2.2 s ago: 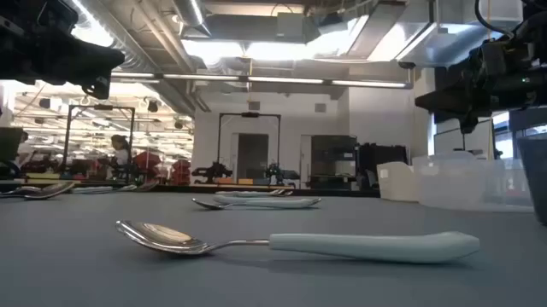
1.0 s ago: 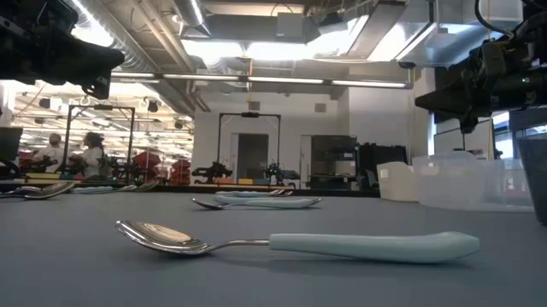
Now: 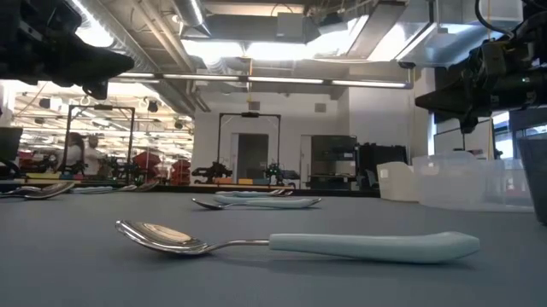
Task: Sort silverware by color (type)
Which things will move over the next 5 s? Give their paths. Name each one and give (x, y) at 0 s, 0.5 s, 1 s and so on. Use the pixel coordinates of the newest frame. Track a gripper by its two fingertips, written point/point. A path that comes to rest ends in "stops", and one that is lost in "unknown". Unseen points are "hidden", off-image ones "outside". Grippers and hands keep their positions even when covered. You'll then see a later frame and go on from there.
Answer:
robot's left gripper: (132, 63)/(131, 62) (136, 48)/(135, 47) (146, 58)/(145, 58) (150, 65)/(150, 64) (159, 68)/(159, 68) (164, 70)/(164, 70) (162, 59)/(162, 59) (163, 56)/(163, 55) (163, 53)/(163, 52) (164, 44)/(164, 43) (170, 62)/(170, 61)
robot's right gripper: (416, 105)/(416, 105) (416, 98)/(416, 98) (415, 91)/(415, 91) (398, 93)/(398, 93) (355, 109)/(355, 109) (304, 108)/(304, 108) (281, 120)/(281, 121) (266, 144)/(270, 148) (261, 190)/(264, 192) (258, 204)/(261, 205) (262, 206)/(262, 206)

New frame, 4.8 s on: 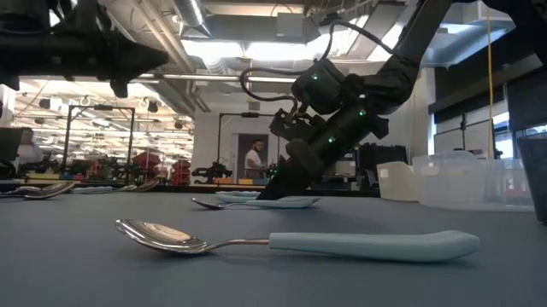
spoon with light blue handle: (268, 201) (266, 200) (280, 186) (306, 166) (339, 143) (373, 119) (393, 115) (403, 126) (412, 153) hidden hidden
robot's right gripper: (260, 205)/(261, 205) (261, 204)/(261, 204) (271, 192)/(272, 192) (300, 154)/(301, 154) (336, 122)/(337, 123) (372, 109)/(372, 110) (389, 118)/(390, 118) (403, 126)/(403, 126) (415, 156)/(415, 156) (416, 171)/(418, 170) (389, 145)/(395, 145)

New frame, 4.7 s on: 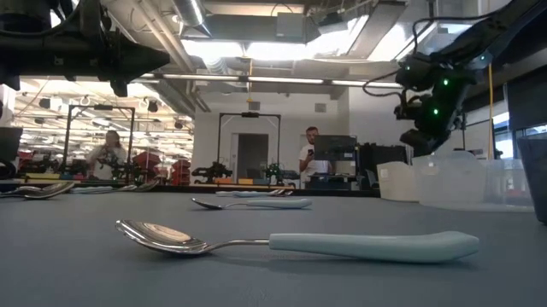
spoon with light blue handle: (252, 204) (252, 204) (252, 204) (252, 204) (245, 204) (240, 203) (242, 203) (254, 203) (263, 203) stops
robot's left gripper: (169, 58)/(169, 57) (168, 51)/(168, 51) (165, 43)/(165, 42) (168, 47)/(167, 46) (167, 45)/(167, 44) (166, 40)/(166, 40) (164, 33)/(163, 32) (164, 34)/(164, 33) (164, 34)/(164, 33) (171, 40)/(171, 39) (176, 42)/(175, 41)
robot's right gripper: (416, 165)/(421, 162) (363, 123)/(366, 126) (308, 109)/(309, 114) (261, 148)/(262, 151) (248, 198)/(250, 197) (253, 210)/(253, 209) (256, 212)/(256, 211) (262, 199)/(262, 199) (285, 177)/(285, 177) (324, 121)/(324, 121) (364, 114)/(364, 114)

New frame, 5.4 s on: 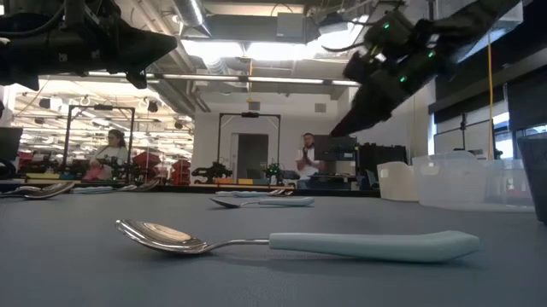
spoon with light blue handle: (263, 203) (263, 203) (262, 202) (275, 188) (298, 164) (333, 135) (374, 116) (404, 126) (421, 154) hidden hidden
robot's right gripper: (332, 135)/(331, 136) (289, 166)/(287, 169) (271, 203)/(268, 205) (271, 214)/(271, 214) (295, 177)/(294, 177) (337, 133)/(336, 133) (378, 111)/(378, 111) (409, 132)/(410, 132) (425, 164)/(426, 164) (423, 171)/(426, 171) (372, 121)/(372, 126)

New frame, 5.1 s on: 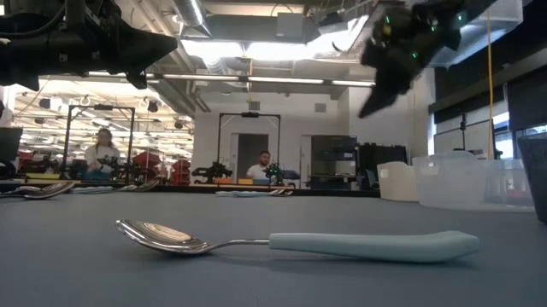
spoon with light blue handle: (297, 242) (297, 242) (297, 242) (297, 242) (278, 242) (266, 215) (309, 153) (369, 118) (411, 133) (423, 154) hidden
robot's left gripper: (176, 42)/(176, 42) (176, 42)/(176, 42) (172, 33)/(171, 32) (171, 42)/(171, 41) (167, 44)/(167, 43) (166, 41)/(165, 41) (167, 49)/(166, 48) (174, 63)/(173, 62) (173, 72)/(172, 72) stops
robot's right gripper: (361, 112)/(360, 117) (352, 88)/(337, 98) (384, 113)/(335, 136) (359, 216)/(313, 226) (325, 276)/(301, 266) (298, 217)/(295, 216) (315, 147)/(314, 147) (373, 109)/(373, 109) (417, 139)/(418, 138) (430, 160)/(430, 159) (413, 153)/(419, 150)

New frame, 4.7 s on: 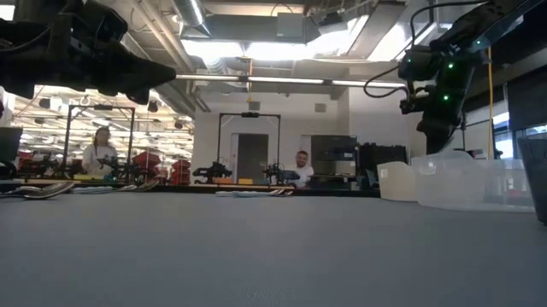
fork with light blue handle: (261, 194) (261, 194) (261, 194) (261, 194) (261, 194) (261, 194) (263, 194) (265, 194) (262, 143) (253, 72) (249, 46)
robot's left gripper: (175, 74)/(174, 73) (171, 77)/(170, 76) (191, 82)/(191, 80) (226, 128)/(231, 129) (247, 156)/(251, 158) (243, 187)/(248, 188) (243, 195)/(248, 197) (246, 196)/(248, 197) (245, 153)/(246, 153) (231, 67)/(230, 65) (233, 68)/(232, 67)
robot's right gripper: (431, 160)/(433, 158) (371, 134)/(377, 135) (306, 131)/(311, 133) (285, 88)/(290, 90) (311, 52)/(317, 54) (314, 44)/(318, 42) (312, 55)/(315, 55) (313, 60)/(316, 65) (315, 67)/(318, 74) (290, 61)/(291, 71) (234, 54)/(239, 66)

